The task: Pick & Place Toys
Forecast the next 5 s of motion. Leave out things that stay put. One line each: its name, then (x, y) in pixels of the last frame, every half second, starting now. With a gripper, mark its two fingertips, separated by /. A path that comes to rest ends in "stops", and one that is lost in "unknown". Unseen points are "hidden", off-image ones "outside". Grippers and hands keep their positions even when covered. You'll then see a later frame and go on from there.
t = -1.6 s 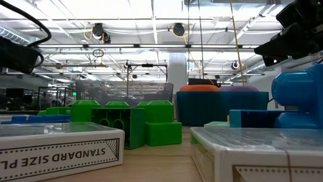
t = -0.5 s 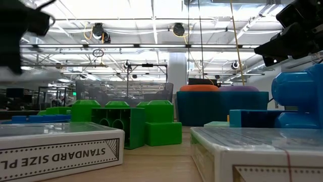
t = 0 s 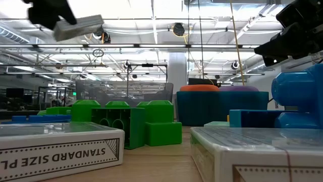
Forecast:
white playing card box: (79, 28) (103, 61) (128, 95) hidden hidden hidden hidden hidden hidden hidden hidden
black and white playing card box: (50, 150) (50, 150) (50, 150) (50, 150) (50, 150) (50, 150) (50, 150) (50, 150) (50, 150) (20, 139) (3, 132)
robot's left gripper: (74, 39)/(79, 27) (125, 55)/(126, 49) (125, 97)/(122, 96) (124, 95)/(121, 95) (123, 49)/(124, 37) (119, 32)/(118, 14) (119, 32)/(118, 14) outside (75, 55)/outside outside outside
robot's right gripper: (254, 55)/(254, 55) (254, 55)/(254, 55) (254, 55)/(254, 55) (254, 55)/(254, 55) (254, 56)/(254, 56) (254, 56)/(254, 56) (254, 56)/(254, 56) (254, 55)/(254, 55) (252, 47)/(252, 47) stops

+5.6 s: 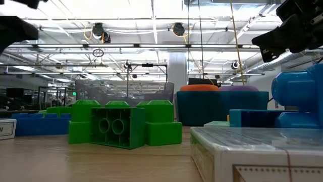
black and white playing card box: (2, 129) (2, 129) (2, 129) (2, 129) (1, 130) (0, 130) (0, 130) (2, 130) (8, 126) (11, 117) (8, 107)
long blue toy brick: (38, 125) (38, 125) (38, 125) (38, 125) (38, 125) (38, 125) (38, 125) (39, 125) (42, 125) (46, 124) (47, 123)
robot's left gripper: outside outside (6, 97)/outside outside outside outside outside outside outside outside outside
robot's right gripper: (251, 46)/(251, 46) (252, 48)/(252, 48) (252, 50)/(252, 50) (252, 51)/(252, 51) stops

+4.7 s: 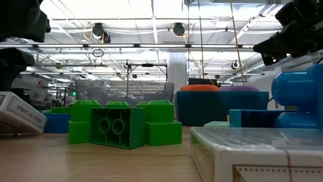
black and white playing card box: (13, 113) (9, 97) (36, 59) (103, 45) (127, 76) (129, 95) (129, 96) hidden hidden hidden hidden
robot's left gripper: outside outside outside (100, 58)/(102, 55) (119, 88)/(119, 86) (117, 104)/(118, 101) (118, 103)/(119, 97) (121, 90)/(124, 82) (128, 60)/(133, 50) (141, 38)/(145, 27) (112, 46)/(112, 36)
robot's right gripper: (253, 53)/(253, 53) (253, 53)/(253, 53) (253, 53)/(253, 53) (253, 53)/(253, 53) (253, 54)/(253, 54) (253, 54)/(253, 54) (253, 55)/(253, 55) (253, 56)/(253, 56) (253, 55)/(253, 55) (252, 53)/(252, 53) (251, 29)/(251, 29)

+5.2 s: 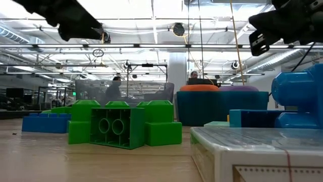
yellow toy block: hidden hidden hidden hidden hidden hidden (312, 21) (230, 17) (189, 33) (185, 32) (183, 26)
robot's left gripper: (101, 36)/(100, 25) (85, 38)/(80, 26) (82, 58)/(78, 46) (83, 60)/(81, 48) (83, 60)/(82, 48) (83, 60)/(82, 48) (83, 59)/(82, 48) (88, 54)/(89, 40) (119, 33)/(117, 15) (171, 38)/(173, 23) (186, 37)/(187, 22)
robot's right gripper: (247, 24)/(247, 24) outside outside outside outside outside outside (233, 13)/(228, 20) (196, 31)/(192, 36) (192, 30)/(188, 34) (192, 26)/(188, 29)

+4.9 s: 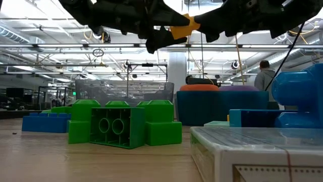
yellow toy block: (184, 27) (180, 24) (158, 61) hidden hidden hidden hidden hidden hidden hidden hidden
blue block with round studs: (307, 104) (307, 104) (307, 104) (307, 104) (307, 104) (307, 104) (307, 104) (307, 104) (308, 98) (307, 83) (234, 20)
robot's left gripper: (186, 39)/(188, 23) (181, 28)/(181, 19) (159, 63)/(163, 60) (163, 88)/(168, 85) (159, 84)/(170, 77) (145, 27)/(144, 9) (136, 45)/(139, 30) (139, 48)/(144, 30) (139, 44)/(144, 26) stops
robot's right gripper: (192, 25)/(188, 29) (197, 22)/(190, 30) (226, 12)/(216, 22) (229, 21)/(220, 29) (229, 17)/(220, 26) outside/(223, 9) outside/(233, 11) (310, 46)/(267, 71) outside/(301, 97) outside/(307, 117) outside/(228, 1)

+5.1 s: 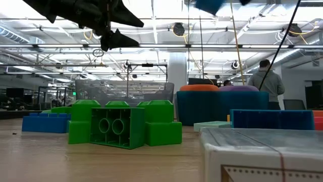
blue block with round studs: (210, 1) (171, 54) (170, 87) hidden hidden hidden hidden hidden hidden hidden hidden
robot's right gripper: outside/(209, 1) (172, 57)/(174, 58) (172, 88)/(175, 89) (180, 41)/(180, 48) (265, 24)/(252, 38) (320, 95)/(306, 100) (320, 112)/(310, 115) outside outside/(308, 88) (279, 2)/(246, 32) outside

